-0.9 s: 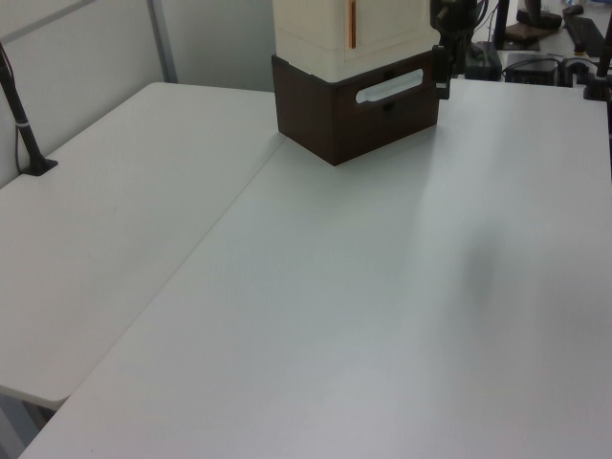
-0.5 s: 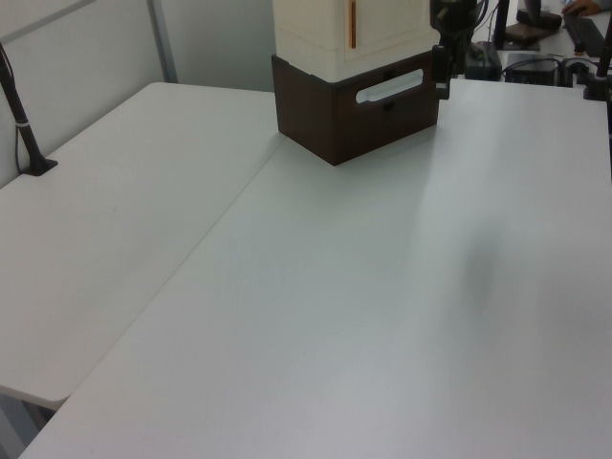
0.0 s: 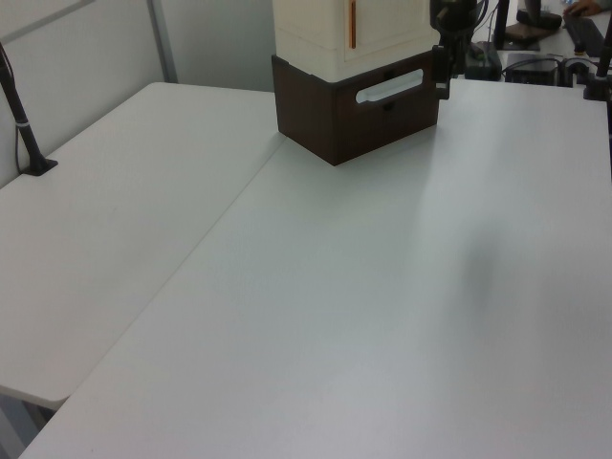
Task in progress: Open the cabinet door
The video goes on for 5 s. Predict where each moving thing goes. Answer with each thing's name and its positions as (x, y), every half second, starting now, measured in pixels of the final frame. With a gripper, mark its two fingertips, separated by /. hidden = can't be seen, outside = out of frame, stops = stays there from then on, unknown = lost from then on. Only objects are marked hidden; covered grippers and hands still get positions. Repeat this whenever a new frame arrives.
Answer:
gripper: (459, 74)/(444, 98) (438, 67)/(418, 88) (395, 45)/(365, 56) (384, 20)/(353, 28) (377, 12)/(349, 20) (368, 6)/(346, 14) (363, 15)/(346, 21) (360, 15)/(347, 19) (355, 17)/(350, 19) (357, 19)/(353, 20) (384, 32)/(376, 36)

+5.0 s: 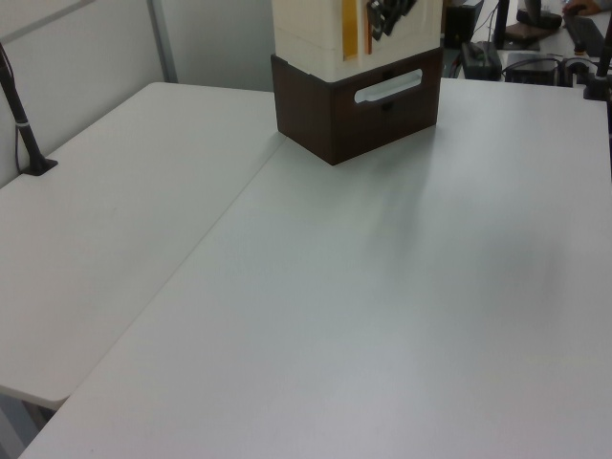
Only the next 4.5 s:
cream cabinet door with orange handle: (393, 23) (396, 24) (397, 24) (397, 24) (397, 24) (415, 26) (443, 25) (468, 23) (485, 19) (486, 19)
gripper: (388, 36)/(379, 41) (420, 40)/(395, 56) (397, 4)/(371, 15) outside outside (387, 7)/(362, 21) (427, 13)/(411, 31) (460, 12)/(444, 30) (453, 29)/(437, 46) (438, 62)/(422, 80)

